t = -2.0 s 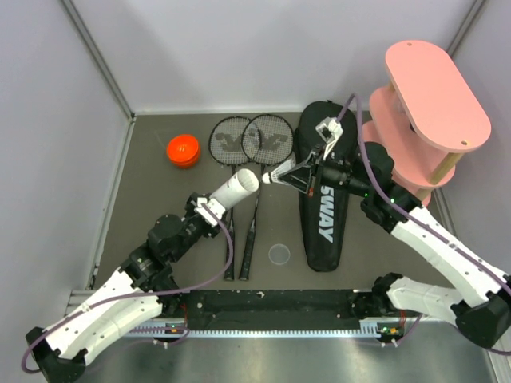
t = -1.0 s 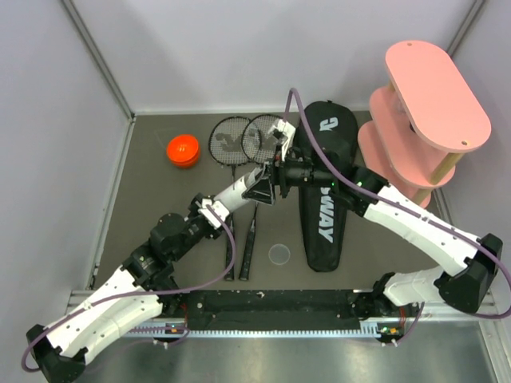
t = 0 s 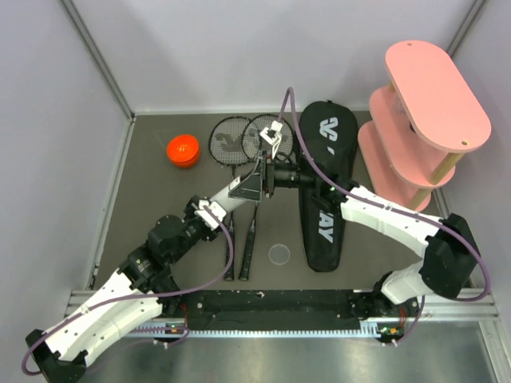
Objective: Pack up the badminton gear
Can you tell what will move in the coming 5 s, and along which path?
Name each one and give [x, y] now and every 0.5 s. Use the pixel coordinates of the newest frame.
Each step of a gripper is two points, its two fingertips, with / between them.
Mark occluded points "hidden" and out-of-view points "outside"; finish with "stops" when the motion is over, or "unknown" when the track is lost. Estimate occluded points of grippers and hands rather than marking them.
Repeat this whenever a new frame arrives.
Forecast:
white shuttlecock tube: [219, 204] [218, 205] [219, 206] [218, 205] [214, 203] [210, 201] [213, 203] [218, 207] [222, 210] [231, 220] [232, 222]
clear round tube lid: [279, 255] [279, 255] [279, 255] [279, 255] [279, 255] [279, 255] [280, 245] [284, 228] [287, 210] [275, 199] [272, 204]
robot's left gripper: [212, 200]/[225, 214] [214, 199]/[228, 213] [214, 201]/[227, 215] [213, 200]/[227, 214] [207, 197]/[222, 210] [203, 197]/[219, 209] [203, 197]/[219, 209] [204, 196]/[220, 208] [217, 201]/[231, 216] [233, 211]/[243, 229] [235, 212]/[244, 230]
robot's right gripper: [228, 194]/[232, 188] [246, 190]/[253, 180] [228, 196]/[236, 187] [274, 191]/[290, 177] [269, 249]/[286, 237] [270, 254]/[275, 250] [265, 262]/[270, 258] [276, 253]/[276, 253] [284, 215]/[284, 215] [274, 204]/[274, 204] [270, 212]/[270, 212]

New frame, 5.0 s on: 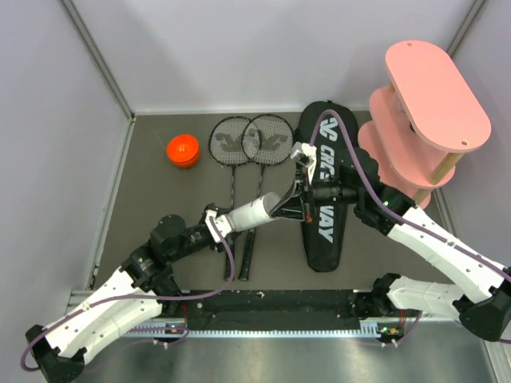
white shuttlecock tube: [232, 222] [232, 222] [231, 222] [230, 223] [227, 227] [225, 229] [226, 223] [225, 221] [224, 220] [228, 210] [218, 202]
clear round tube lid: [271, 204] [271, 206] [270, 206] [269, 207] [270, 217] [268, 220] [267, 210] [265, 205] [264, 204] [281, 209] [275, 215]
robot's left gripper: [235, 212]/[244, 230] [234, 212]/[243, 230] [232, 212]/[242, 229] [232, 213]/[242, 231] [234, 216]/[242, 235] [233, 218]/[241, 237] [231, 213]/[240, 231] [227, 210]/[238, 227] [226, 210]/[237, 227] [219, 204]/[231, 219] [207, 198]/[221, 211]
robot's right gripper: [269, 213]/[269, 213] [269, 215]/[269, 215] [268, 214]/[268, 214] [266, 215]/[266, 215] [265, 223]/[265, 223] [261, 227]/[261, 227] [262, 219]/[261, 218] [257, 209]/[259, 204] [252, 208]/[255, 203] [260, 192]/[270, 184] [276, 206]/[288, 200]

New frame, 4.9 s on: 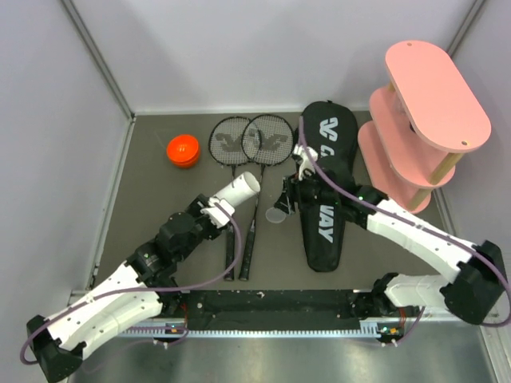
white shuttlecock tube: [221, 203] [189, 190] [188, 191] [198, 197] [221, 214] [228, 220] [228, 221] [228, 221] [226, 221] [223, 223] [219, 227]
clear round tube lid: [275, 215] [274, 215] [274, 215] [280, 210] [282, 200] [275, 204] [269, 207] [266, 208] [263, 208] [259, 211] [257, 220]
robot's left gripper: [210, 200]/[223, 213] [180, 189]/[199, 196] [180, 189]/[199, 196] [191, 190]/[209, 200] [222, 203]/[234, 219] [231, 209]/[241, 227] [231, 211]/[241, 229] [232, 212]/[241, 230] [230, 212]/[240, 230] [227, 212]/[237, 230] [228, 217]/[237, 236]
robot's right gripper: [275, 204]/[287, 197] [268, 221]/[279, 212] [266, 221]/[268, 220] [278, 211]/[278, 211] [282, 206]/[282, 206] [270, 216]/[270, 216] [266, 215]/[266, 215] [263, 218]/[263, 218] [258, 218]/[258, 218] [251, 220]/[251, 220] [248, 229]/[247, 226]

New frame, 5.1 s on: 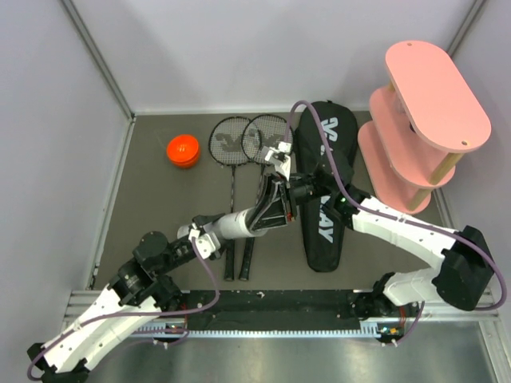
white shuttlecock tube: [218, 228] [216, 218] [203, 182] [153, 187] [145, 188] stops
clear round tube lid: [256, 222] [249, 200] [222, 151] [155, 132] [154, 133] [162, 138] stops
robot's left gripper: [227, 217]/[237, 236] [217, 209]/[229, 226] [194, 184]/[212, 191] [137, 170]/[155, 170] [136, 169]/[152, 172] [146, 173]/[162, 175] [145, 175]/[168, 176] [137, 159]/[164, 155] [222, 151]/[243, 155] [240, 159]/[257, 167] [245, 163]/[261, 171]
robot's right gripper: [247, 228]/[246, 226] [243, 221]/[240, 215] [266, 188]/[273, 178] [274, 194]/[283, 182] [274, 196]/[283, 184] [273, 198]/[282, 186] [272, 200]/[280, 188] [270, 195]/[283, 186] [287, 187]/[310, 185] [307, 198]/[315, 197] [312, 199]/[312, 199]

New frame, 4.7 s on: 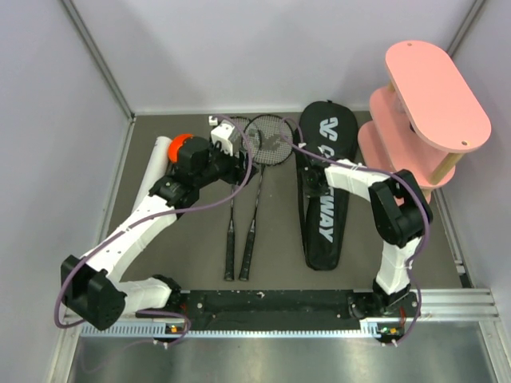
black racket bag: [327, 183] [319, 184] [306, 198] [305, 199] [304, 200] [303, 200] [292, 195] [247, 194] [210, 195] [198, 199] [208, 195]
robot's left gripper: [241, 161]/[257, 169] [258, 174]/[274, 180] [291, 187]/[299, 188] [286, 188]/[297, 188] [275, 196]/[291, 195] [281, 195]/[296, 195] [282, 177]/[282, 177] [238, 176]/[238, 176] [199, 187]/[199, 187] [195, 194]/[195, 194] [201, 181]/[201, 181]
robot's right gripper: [313, 196]/[313, 196] [306, 192]/[306, 192] [302, 207]/[302, 207] [305, 203]/[305, 203] [305, 202]/[305, 202] [306, 200]/[306, 200] [310, 201]/[311, 201] [284, 193]/[299, 191] [259, 192]/[269, 194] [257, 202]/[266, 202] [263, 200]/[263, 200]

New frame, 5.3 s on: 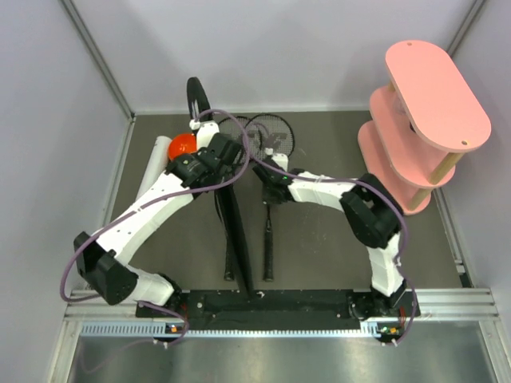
black racket bag: [223, 185] [244, 185] [245, 180] [251, 174] [254, 172] [254, 171] [258, 172] [263, 176] [269, 183] [271, 190] [274, 192]
black badminton racket: [268, 189] [292, 193] [289, 195] [286, 196] [285, 201] [285, 202] [281, 206] [276, 204] [272, 200] [272, 197] [273, 195]
robot's left gripper: [213, 175]/[213, 175] [237, 171]/[237, 171] [241, 168]/[241, 168] [250, 160]/[250, 160] [253, 156]/[253, 156] [255, 156]/[255, 156] [255, 159]/[255, 159] [258, 163]/[258, 163] [272, 163]/[272, 163] [272, 181]/[272, 181] [272, 181]/[272, 181]
robot's right gripper: [269, 199]/[269, 199] [295, 203]/[295, 203] [294, 199]/[294, 199] [287, 206]/[287, 206] [288, 215]/[288, 215] [287, 211]/[287, 211] [283, 219]/[283, 219] [274, 213]/[274, 213] [271, 205]/[271, 205] [272, 203]/[272, 203] [273, 186]/[273, 186]

